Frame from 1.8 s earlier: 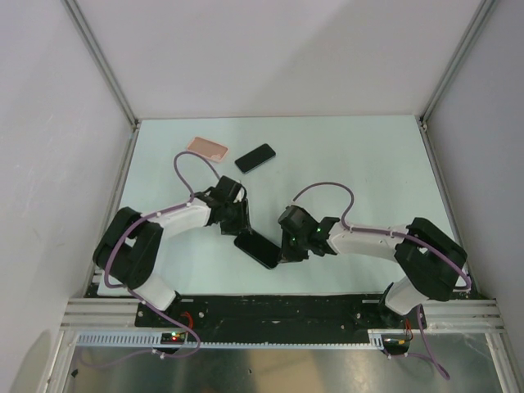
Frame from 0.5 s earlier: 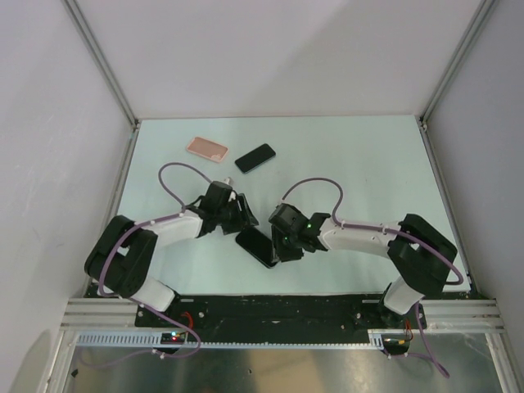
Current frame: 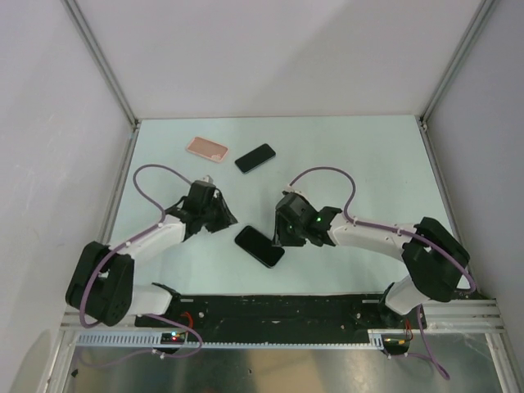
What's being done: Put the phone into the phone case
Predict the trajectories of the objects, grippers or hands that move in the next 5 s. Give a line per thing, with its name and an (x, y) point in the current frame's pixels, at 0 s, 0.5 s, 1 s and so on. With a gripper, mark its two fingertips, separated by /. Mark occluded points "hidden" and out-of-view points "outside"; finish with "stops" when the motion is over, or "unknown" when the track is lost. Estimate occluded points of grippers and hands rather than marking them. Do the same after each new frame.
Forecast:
black phone in black case: (260, 246) (260, 246) (260, 246) (260, 246) (265, 243) (268, 241) (271, 240) stops
robot's left gripper: (229, 224)/(236, 221) (229, 234)/(229, 234) (235, 233)/(235, 233) (237, 234)/(237, 234) (241, 236)/(241, 236) (245, 239)/(245, 239) stops
robot's right gripper: (273, 243)/(283, 243) (280, 254)/(282, 254) (281, 260)/(283, 260) (283, 261)/(284, 261) (290, 251)/(291, 251) (294, 244)/(296, 244) (297, 243)/(303, 243) (295, 239)/(301, 239) (295, 246)/(296, 246) stops

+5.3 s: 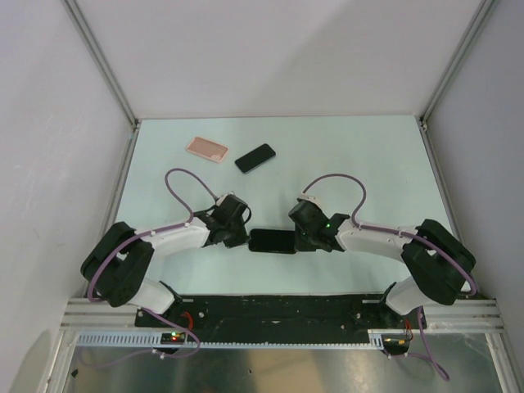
robot's left gripper: (247, 241)/(247, 241) (243, 237)/(243, 236) (246, 249)/(246, 249) (253, 252)/(253, 252) (243, 232)/(243, 232) (244, 228)/(245, 228) (244, 241)/(244, 241) (252, 248)/(252, 248) stops
robot's right gripper: (296, 248)/(296, 248) (296, 227)/(302, 227) (291, 215)/(295, 214) (292, 224)/(296, 223) (291, 246)/(294, 246) (299, 241)/(303, 240) (286, 247)/(288, 246) (286, 248)/(288, 248) (285, 247)/(286, 247) (282, 245)/(284, 244) (287, 250)/(289, 249)

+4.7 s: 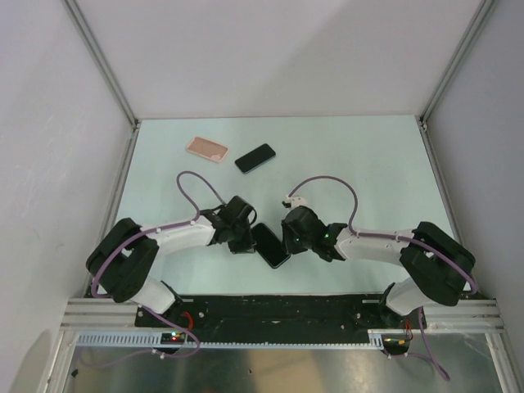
robot's left gripper: (254, 250)/(254, 250) (253, 249)/(253, 249) (252, 248)/(252, 248) (252, 247)/(252, 247) (248, 234)/(248, 234) (253, 219)/(254, 219) (253, 223)/(253, 223) (247, 226)/(247, 226) (243, 223)/(243, 223) stops
robot's right gripper: (282, 247)/(286, 246) (287, 250)/(289, 250) (288, 251)/(288, 251) (277, 259)/(277, 259) (290, 243)/(296, 242) (279, 233)/(286, 231) (268, 226)/(274, 224) (264, 225)/(271, 224) (253, 225)/(260, 223) stops

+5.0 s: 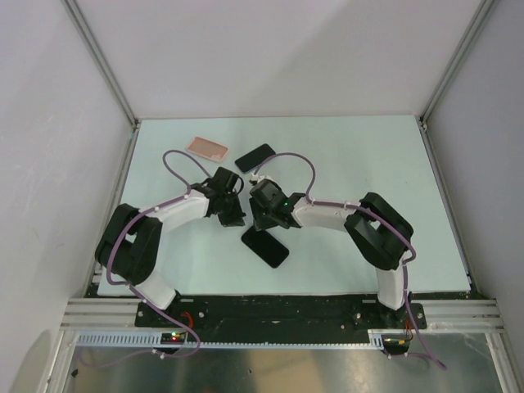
black phone in black case: (265, 246) (265, 246) (265, 246) (265, 246) (265, 246) (265, 246) (265, 246) (293, 226) (322, 206) (341, 192) (341, 192)
robot's left gripper: (243, 223)/(243, 223) (242, 223)/(242, 223) (240, 227)/(240, 227) (241, 235)/(241, 235) (233, 226)/(233, 226) (228, 223)/(228, 223) (227, 223)/(227, 223) (227, 220)/(227, 220) (229, 214)/(230, 214) (231, 207)/(233, 206) (225, 170)/(233, 165)
robot's right gripper: (256, 227)/(262, 225) (255, 226)/(261, 224) (259, 227)/(275, 221) (266, 239)/(284, 230) (258, 255)/(278, 240) (260, 256)/(280, 239) (263, 252)/(282, 238) (289, 223)/(310, 218) (328, 196)/(350, 199) (331, 194)/(357, 198) (326, 175)/(353, 179)

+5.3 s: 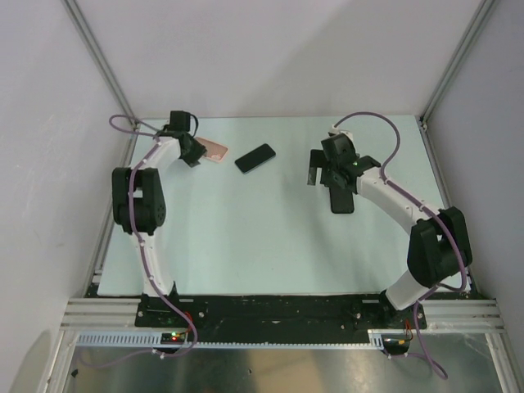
pink phone case: (207, 149) (207, 149) (207, 149) (208, 153) (211, 168) (232, 190) (253, 212) (261, 219) (265, 221) (277, 223) (277, 223)
robot's left gripper: (200, 162)/(205, 156) (194, 152)/(198, 147) (199, 156)/(203, 153) (201, 157)/(201, 157) (197, 170)/(197, 170) (227, 205)/(227, 205) (249, 213)/(249, 213) (250, 217)/(250, 217) (255, 216)/(255, 216) (263, 208)/(277, 214) (249, 230)/(257, 226)

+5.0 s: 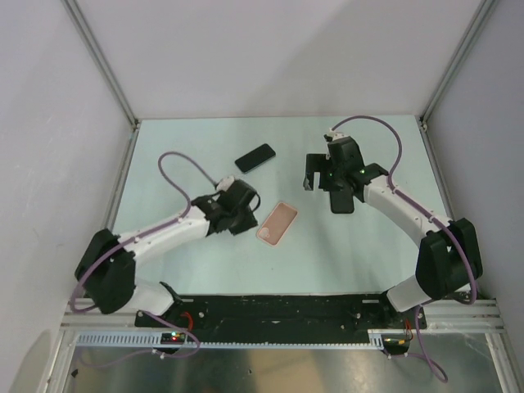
robot's left gripper: (248, 227)/(255, 223) (258, 239)/(264, 234) (260, 238)/(262, 236) (255, 197)/(255, 197) (260, 207)/(260, 207) (259, 193)/(269, 212) (228, 148)/(251, 159) (238, 149)/(258, 159) (236, 156)/(257, 164) (240, 162)/(255, 165) (232, 156)/(254, 160)
robot's right gripper: (305, 184)/(331, 184) (306, 183)/(332, 182) (306, 182)/(332, 182) (306, 180)/(333, 180) (306, 180)/(332, 180) (307, 180)/(333, 180) (307, 180)/(334, 180) (308, 179)/(335, 180) (311, 178)/(338, 180) (313, 176)/(340, 178) (309, 170)/(335, 174)

